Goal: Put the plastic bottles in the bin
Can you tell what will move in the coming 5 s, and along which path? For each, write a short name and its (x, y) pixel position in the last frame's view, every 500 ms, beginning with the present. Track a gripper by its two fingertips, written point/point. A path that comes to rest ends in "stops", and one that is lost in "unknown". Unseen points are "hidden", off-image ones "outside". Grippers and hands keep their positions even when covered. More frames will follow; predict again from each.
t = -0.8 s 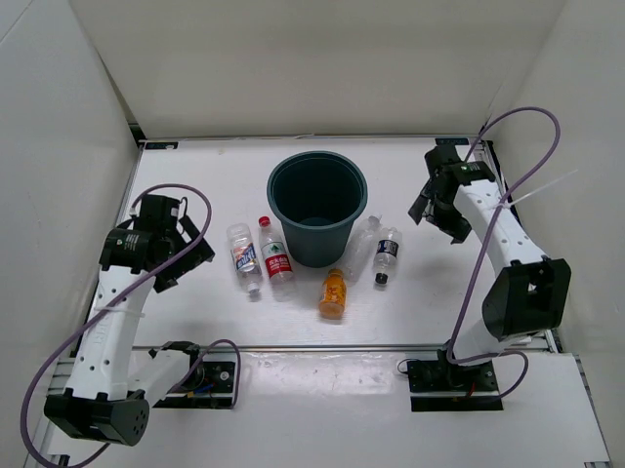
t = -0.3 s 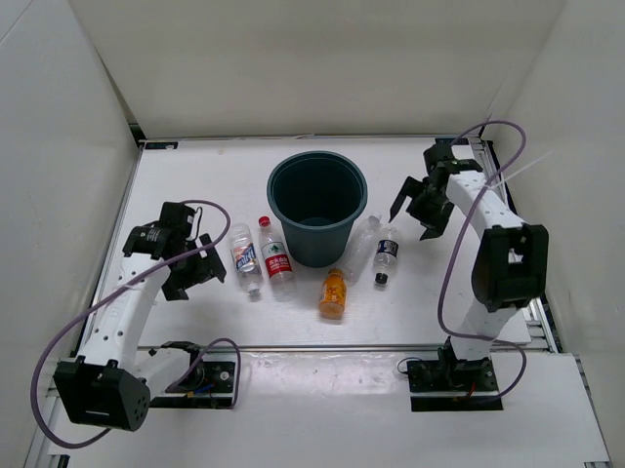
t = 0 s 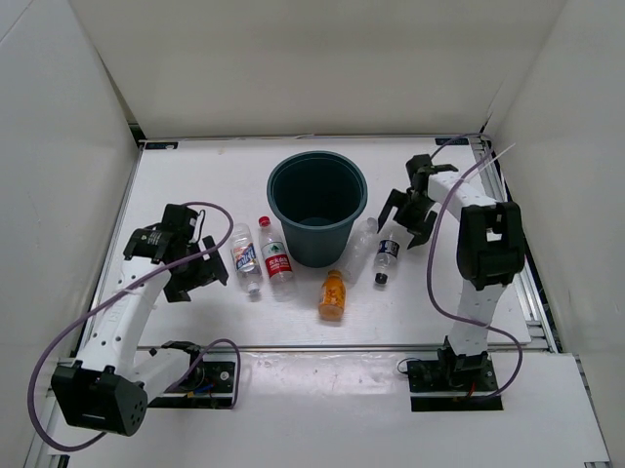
small bottle with black label: (387, 255) (396, 259) (387, 179) (358, 178) (321, 211) (313, 218) (313, 218) hidden hidden hidden hidden
bottle with blue and white label: (245, 259) (245, 259) (245, 259) (245, 259) (246, 259) (237, 243) (267, 164) (303, 191) (311, 213) stops
clear unlabelled bottle: (359, 251) (357, 256) (366, 262) (378, 270) (391, 277) (387, 277) (377, 270) (369, 266) (366, 267) (378, 263) (376, 162)
robot's left gripper: (190, 297)/(223, 283) (189, 297)/(222, 283) (203, 280)/(234, 265) (214, 274)/(243, 258) (228, 273)/(256, 259) (230, 267)/(252, 258) (240, 137)/(263, 125) (291, 168)/(325, 161) (211, 199)/(245, 185) (204, 252)/(234, 233) (218, 267)/(245, 248)
robot's right gripper: (380, 232)/(408, 247) (389, 255)/(408, 265) (384, 145)/(405, 162) (331, 163)/(367, 172) (372, 168)/(411, 181) (378, 196)/(418, 206) (372, 235)/(407, 248) (380, 234)/(409, 255) (358, 248)/(384, 268) (370, 264)/(385, 276) (376, 139)/(395, 151)

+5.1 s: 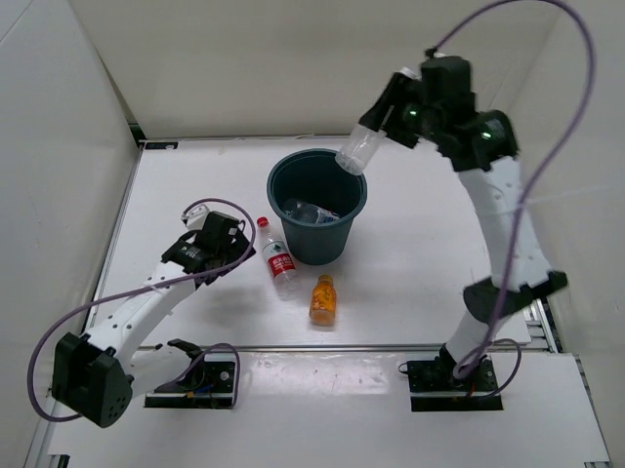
bottle with blue and white label: (311, 213) (308, 209) (308, 208) (308, 208) (308, 208) (308, 207) (311, 200) (310, 197) (303, 191) stops
clear unlabelled bottle: (373, 127) (313, 191) (313, 194) (313, 194) (313, 194) (328, 190) (340, 194) (341, 193) (334, 186) stops
bottle with red label and cap: (278, 257) (279, 257) (277, 258) (264, 240) (245, 141) (301, 162) (315, 189) (317, 195) (310, 188) stops
orange bottle: (323, 300) (323, 300) (323, 300) (323, 300) (323, 300) (323, 300) (323, 300) (324, 300) (326, 300) (344, 297) (320, 183)
dark teal bin: (317, 206) (317, 206) (318, 206) (318, 205) (318, 205) (318, 205) (318, 205) (317, 203) (310, 197) stops
robot's left gripper: (220, 269)/(248, 251) (235, 258)/(263, 244) (258, 250)/(284, 239) (257, 265)/(272, 255) (226, 164)/(243, 151) (290, 153)/(310, 146) (284, 148)/(320, 140) (193, 210)/(225, 192) (176, 245)/(209, 226) (172, 253)/(203, 231) (177, 258)/(208, 236)
robot's right gripper: (362, 121)/(382, 131) (361, 181)/(400, 186) (376, 203)/(415, 211) (390, 216)/(430, 224) (381, 220)/(419, 229) (381, 227)/(419, 235) (388, 239)/(426, 249) (338, 285)/(369, 288) (310, 299)/(339, 302) (332, 302)/(352, 303) (303, 179)/(327, 179)

